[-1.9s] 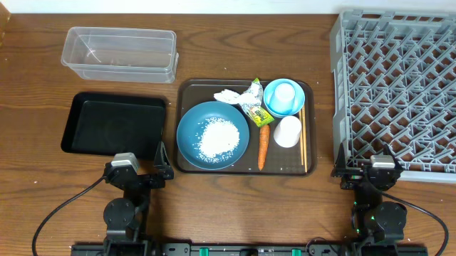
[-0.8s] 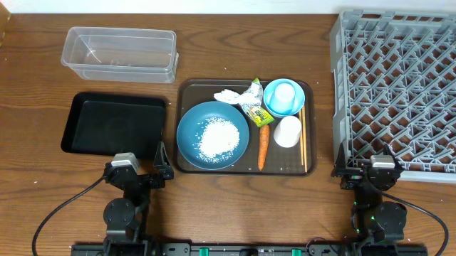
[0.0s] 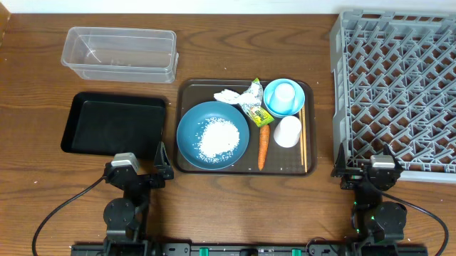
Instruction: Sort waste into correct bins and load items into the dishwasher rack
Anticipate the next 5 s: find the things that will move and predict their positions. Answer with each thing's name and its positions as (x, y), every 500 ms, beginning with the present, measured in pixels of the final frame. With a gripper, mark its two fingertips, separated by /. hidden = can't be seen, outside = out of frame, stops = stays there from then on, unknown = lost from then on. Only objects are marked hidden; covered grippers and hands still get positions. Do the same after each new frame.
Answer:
white rice: (218, 139) (218, 139) (218, 139) (218, 139) (218, 139) hidden hidden (218, 139) (218, 139) (216, 138) (209, 140)
robot's left gripper: (126, 147)/(161, 143) (171, 151)/(190, 154) (181, 165)/(198, 162) (184, 133)/(215, 138) (214, 132)/(249, 143) (222, 131)/(256, 142) (226, 138)/(256, 150) (228, 142)/(250, 152) (229, 144)/(248, 152) (234, 147)/(243, 150) (237, 147)/(238, 148)

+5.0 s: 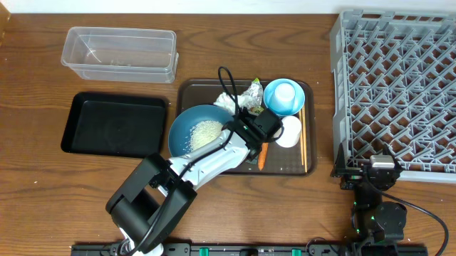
dark blue plate: (204, 138) (205, 137) (194, 136) (159, 129) (126, 115) (135, 96) (136, 96) (130, 98) (117, 98) (111, 96) (112, 96)
white rice: (209, 140) (210, 138) (199, 137) (173, 133) hidden (130, 97) (133, 108) (130, 120) (118, 129) stops
robot's left gripper: (237, 147)/(238, 148) (239, 143)/(240, 143) (232, 143)/(232, 143) (194, 126)/(194, 126) (160, 104)/(161, 104) (169, 84)/(170, 84) (163, 80)/(163, 79) (141, 80)/(142, 79) (113, 78)/(114, 77) (101, 74)/(101, 74) (101, 74)/(100, 74)

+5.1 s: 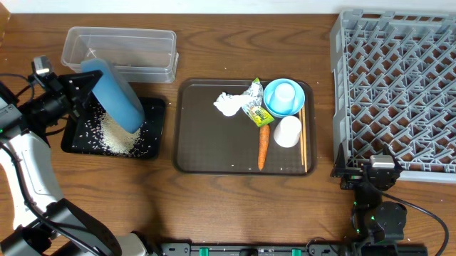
dark blue plate: (113, 96) (111, 97) (126, 102) (161, 113) (200, 124) (206, 129) (211, 133) stops
robot's left gripper: (100, 74)/(100, 74) (99, 77)/(99, 76) (107, 75)/(107, 74) (195, 107)/(196, 107) (240, 128)/(241, 129) (238, 133)/(242, 134) (232, 130)/(246, 134) (242, 135)/(270, 144) (248, 152)/(273, 162) (253, 145)/(279, 154) (253, 139)/(279, 143)

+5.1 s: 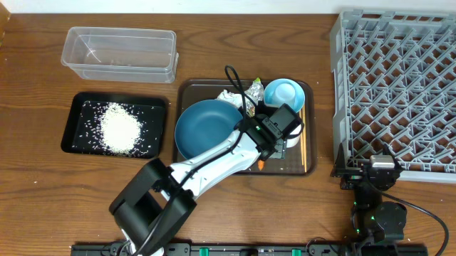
orange carrot: (264, 146) (264, 146) (264, 146) (264, 146) (263, 144) (256, 129) (160, 110) (106, 116) (111, 122) (111, 123) (115, 124)
robot's left gripper: (252, 140)/(278, 144) (253, 142)/(276, 144) (256, 141)/(275, 143) (258, 143)/(270, 144) (261, 141)/(268, 142) (255, 119)/(263, 119) (149, 103)/(156, 99) (98, 117)/(103, 111) (106, 124)/(110, 118) stops

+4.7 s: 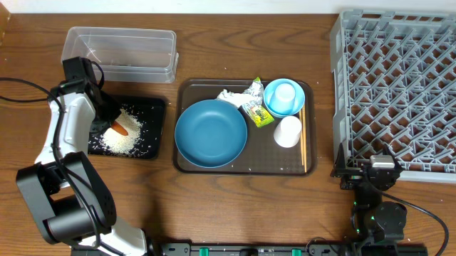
robot's left gripper: (105, 124)/(111, 117) (104, 123)/(111, 114) (108, 113)/(117, 103) (148, 113)/(176, 97) (178, 140)/(213, 131) (161, 136)/(197, 128) stops
robot's right gripper: (341, 144)/(383, 145) (341, 144)/(383, 145) (341, 144)/(383, 145) (341, 144)/(383, 145) (341, 144)/(383, 145) (341, 144)/(383, 145) (341, 144)/(382, 145) (290, 183)/(305, 163) (289, 189)/(296, 175) (296, 174)/(307, 167) (305, 147)/(335, 152)

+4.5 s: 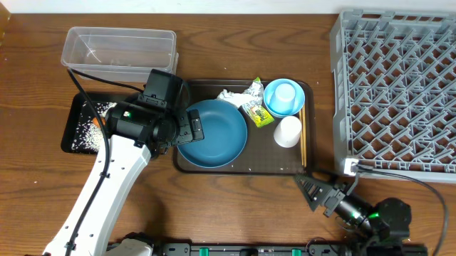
pinkish white cup: (288, 132) (288, 132) (288, 132) (288, 132) (288, 132) (303, 123) (340, 103) (378, 100) (419, 122) (443, 135) hidden
robot's right gripper: (296, 174)/(307, 167) (305, 147)/(335, 152) (296, 127)/(332, 127) (273, 127)/(307, 124) (274, 128)/(305, 127) (280, 129)/(301, 128) (297, 100)/(321, 101) (404, 81)/(430, 95) (455, 98)/outside (454, 104)/outside (380, 68)/(411, 86)

